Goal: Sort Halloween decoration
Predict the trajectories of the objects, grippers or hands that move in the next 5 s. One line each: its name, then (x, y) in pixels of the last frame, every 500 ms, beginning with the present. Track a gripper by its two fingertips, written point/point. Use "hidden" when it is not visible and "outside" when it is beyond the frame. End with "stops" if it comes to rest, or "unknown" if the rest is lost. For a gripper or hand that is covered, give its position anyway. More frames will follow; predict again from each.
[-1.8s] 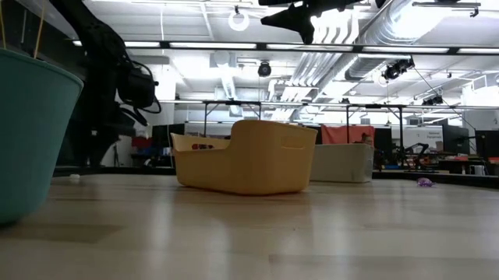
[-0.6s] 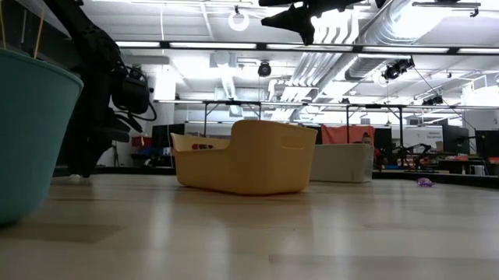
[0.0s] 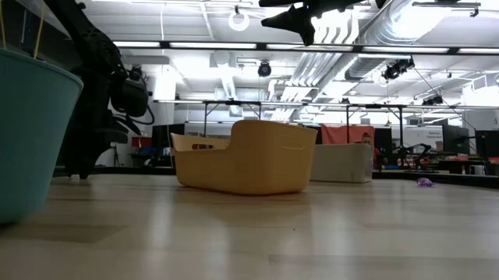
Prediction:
small white object: (76, 177) (76, 177) (76, 177) (77, 177) (77, 177) (78, 177) (86, 177) (96, 177) stops
robot's left gripper: (74, 175)/(84, 177) (75, 176)/(86, 177) (72, 176)/(83, 176) (76, 176)/(87, 176) (78, 176)/(85, 176) (79, 176)/(85, 176) (80, 176)/(86, 176) (112, 153)/(117, 153) (100, 163)/(104, 163) (103, 169)/(109, 168) (101, 169)/(109, 168)
robot's right gripper: (260, 6)/(262, 24) (260, 7)/(263, 24) (260, 8)/(263, 25) (261, 11)/(264, 28) (262, 13)/(265, 30) (262, 13)/(265, 30) (262, 13)/(265, 30) (262, 13)/(265, 30) (263, 16)/(266, 33) stops

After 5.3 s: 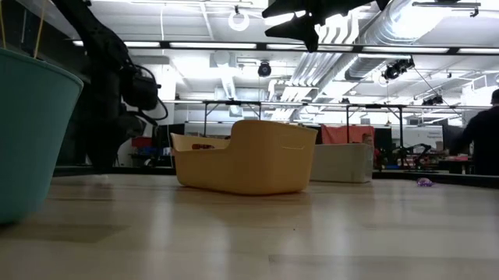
robot's left gripper: (102, 171)/(109, 170) (95, 181)/(101, 182) (97, 182)/(97, 182) (97, 182)/(97, 182) (98, 182)/(98, 182) (149, 145)/(149, 145) (202, 15)/(202, 15) outside outside (246, 60)/(246, 60) (239, 161)/(239, 161)
robot's right gripper: (263, 17)/(266, 34) (263, 17)/(266, 34) (263, 18)/(266, 34) (263, 18)/(266, 34) (263, 18)/(266, 35) (264, 21)/(268, 37) (259, 7)/(263, 25) outside/(258, 5) outside/(258, 5) outside (280, 1)/(282, 18)

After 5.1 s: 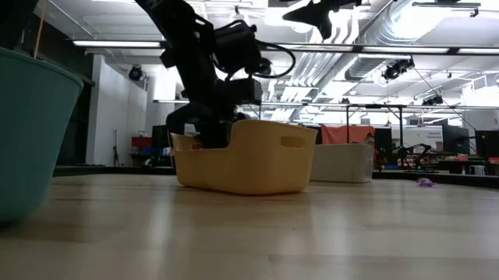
robot's left gripper: (237, 167)/(237, 167) (238, 169)/(238, 169) (235, 167)/(231, 169) (224, 84)/(225, 78) outside outside outside outside stops
robot's right gripper: (280, 1)/(282, 18) (280, 2)/(283, 18) (280, 2)/(283, 18) (280, 3)/(282, 18) outside/(281, 14) outside/(281, 14) (280, 2)/(283, 18) (366, 134)/(379, 142) (415, 173)/(433, 171) (418, 180)/(436, 179) (425, 180)/(429, 180)

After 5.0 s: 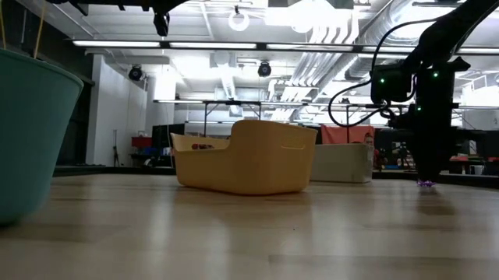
robot's right gripper: (425, 180)/(429, 180) (422, 180)/(437, 179) (424, 180)/(435, 180) (424, 180)/(435, 180) (425, 181)/(436, 181) (426, 185)/(437, 185) (428, 187)/(435, 187) (420, 161)/(420, 161) (393, 108)/(393, 108) (415, 169)/(433, 173) (417, 185)/(441, 187)

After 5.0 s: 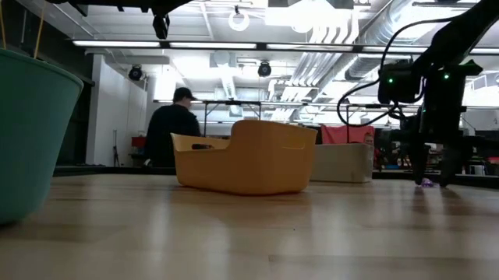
robot's right gripper: (418, 184)/(441, 187) (429, 190)/(443, 190) (434, 174)/(435, 174) (346, 67)/(346, 67) (317, 25)/(317, 25) (308, 21)/(308, 21) outside outside outside outside (361, 24)/(367, 46)

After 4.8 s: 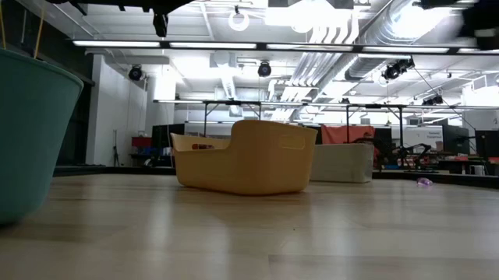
robot's right gripper: (445, 12)/(456, 42) (290, 17)/(293, 31) outside/(282, 1) outside outside (364, 121)/(364, 121) (423, 161)/(423, 161) (426, 178)/(433, 177) (415, 173)/(420, 172) (417, 182)/(421, 181) (408, 176)/(411, 176)

